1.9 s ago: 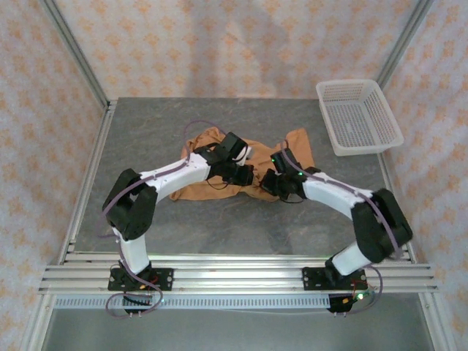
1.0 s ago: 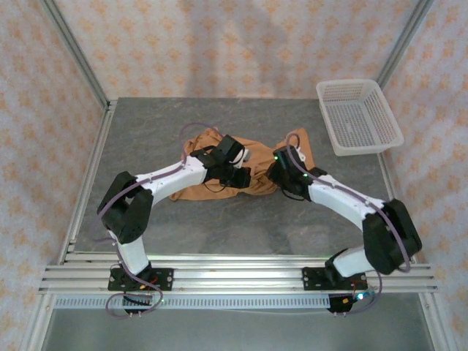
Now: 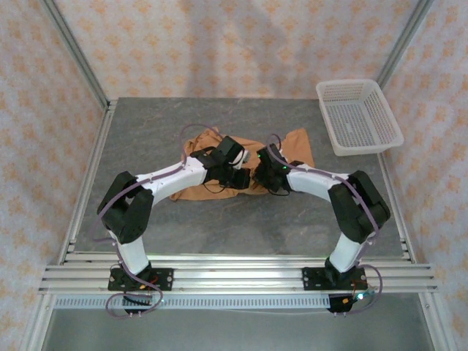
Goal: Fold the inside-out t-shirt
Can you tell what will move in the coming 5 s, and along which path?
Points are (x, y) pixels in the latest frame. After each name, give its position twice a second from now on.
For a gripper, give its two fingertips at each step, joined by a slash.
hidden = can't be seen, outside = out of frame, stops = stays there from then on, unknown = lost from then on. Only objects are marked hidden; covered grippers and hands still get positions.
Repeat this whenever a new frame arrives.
robot's left gripper: (248, 184)/(248, 184) (243, 168)/(243, 168) (253, 178)/(254, 178) (255, 182)/(255, 182) (251, 179)/(252, 179) (257, 186)/(257, 186) (260, 190)/(260, 190) (261, 187)/(261, 187) (260, 187)/(260, 187) (259, 187)/(259, 187) (256, 186)/(257, 186)
robot's right gripper: (258, 176)/(261, 178) (271, 164)/(271, 164) (280, 200)/(285, 204) (265, 181)/(272, 184) (272, 187)/(272, 187) (295, 191)/(295, 191) (286, 185)/(286, 185) (277, 197)/(280, 198) (270, 181)/(279, 185) (269, 179)/(272, 180) (268, 180)/(269, 180)

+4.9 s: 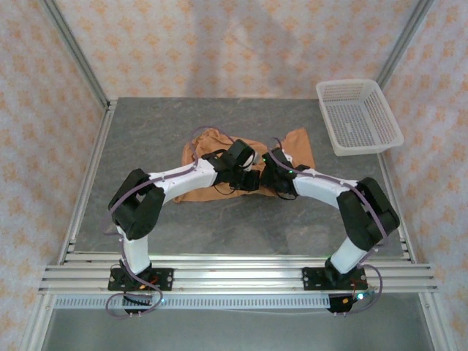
robot's left gripper: (257, 186)/(258, 186) (257, 184)/(257, 184) (261, 166)/(262, 166) (237, 164)/(247, 164) (196, 195)/(205, 195) (188, 198)/(200, 199) (188, 192)/(188, 192) (155, 112)/(155, 112) (187, 164)/(187, 164) stops
robot's right gripper: (266, 178)/(272, 180) (270, 168)/(270, 168) (273, 154)/(273, 154) (287, 157)/(287, 157) (293, 161)/(293, 161) (295, 160)/(295, 160) (299, 156)/(299, 156) (335, 98)/(335, 98) (270, 173)/(279, 179) (279, 179)/(281, 180) (274, 197)/(283, 198)

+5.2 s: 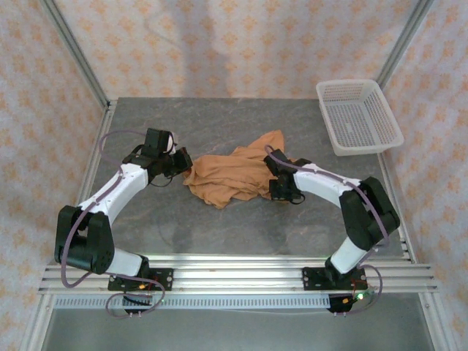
robot's right gripper: (279, 196)/(283, 196) (293, 175)/(293, 175) (293, 179)/(302, 180) (287, 193)/(293, 195) (282, 156)/(282, 156) (274, 153)/(280, 155) (285, 146)/(285, 146) (281, 170)/(291, 173) (287, 171)/(287, 171) (294, 153)/(294, 153) (287, 133)/(287, 133)

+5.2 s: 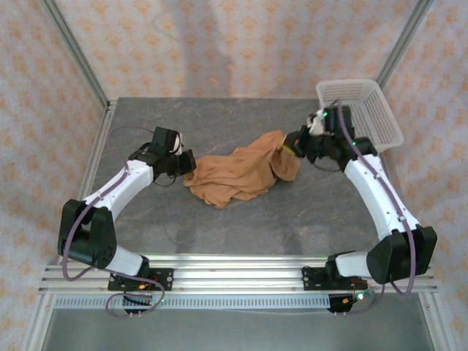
orange t-shirt: (245, 170) (245, 172) (245, 174) (239, 156) (237, 147) (243, 158) (250, 168) stops
robot's left gripper: (194, 165)/(194, 165) (194, 164)/(194, 164) (186, 161)/(186, 161) (175, 157)/(176, 157) (127, 69)/(127, 69) (155, 110)/(155, 110) (185, 146)/(186, 146) (179, 155)/(185, 152) (190, 179)/(198, 175) stops
robot's right gripper: (282, 144)/(282, 144) (288, 183)/(301, 188) (268, 205)/(280, 209) (284, 174)/(284, 174) (349, 74)/(349, 74) (336, 114)/(336, 114) (315, 142)/(315, 142) (310, 144)/(310, 144) stops

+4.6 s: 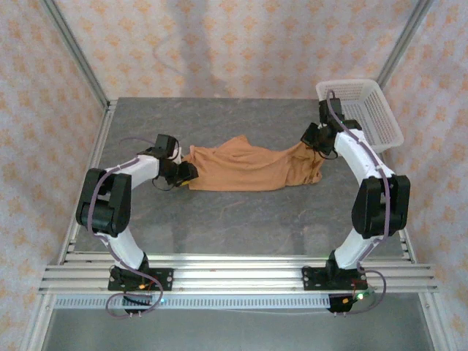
orange t-shirt: (252, 167) (252, 167) (252, 167) (252, 167) (252, 167) (249, 163) (242, 155) (234, 147) (233, 152) (243, 178) (247, 188)
robot's left gripper: (190, 180)/(197, 177) (188, 178)/(195, 175) (189, 177)/(197, 173) (190, 184)/(196, 181) (190, 180)/(194, 178) (192, 176)/(192, 176) (129, 77)/(129, 77) (101, 73)/(102, 73) (134, 100)/(135, 100) (155, 124)/(168, 114) (185, 172)/(198, 166)
robot's right gripper: (310, 143)/(310, 143) (310, 141)/(310, 141) (310, 140)/(310, 140) (310, 140)/(310, 140) (309, 140)/(309, 140) (309, 140)/(309, 140) (331, 79)/(331, 79) (361, 69)/(361, 69) (330, 83)/(330, 83) (290, 100)/(301, 108) (283, 126)/(293, 131)

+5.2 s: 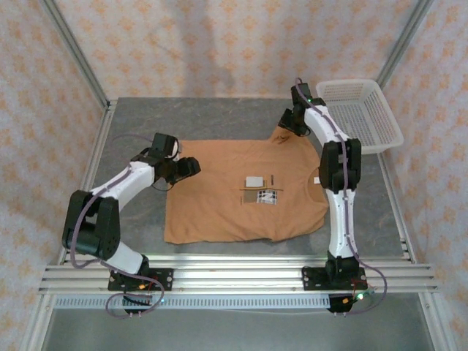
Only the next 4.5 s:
orange t-shirt: (247, 188) (247, 188) (250, 182) (250, 182) (249, 179) (247, 176) (247, 175) (247, 175) (246, 173) (241, 161)
robot's left gripper: (185, 175)/(198, 170) (184, 178)/(196, 173) (184, 183)/(196, 178) (189, 162)/(202, 156) (194, 143)/(204, 136) (180, 133)/(190, 126) (168, 202)/(180, 197) (163, 222)/(177, 214) (170, 221)/(170, 220) (169, 179)/(169, 179)
robot's right gripper: (283, 127)/(292, 131) (286, 130)/(286, 130) (272, 91)/(280, 96) (275, 116)/(287, 125) (286, 109)/(297, 120) (284, 101)/(294, 113) (276, 142)/(289, 151) (300, 195)/(317, 203) (294, 206)/(308, 214) (289, 179)/(289, 179)

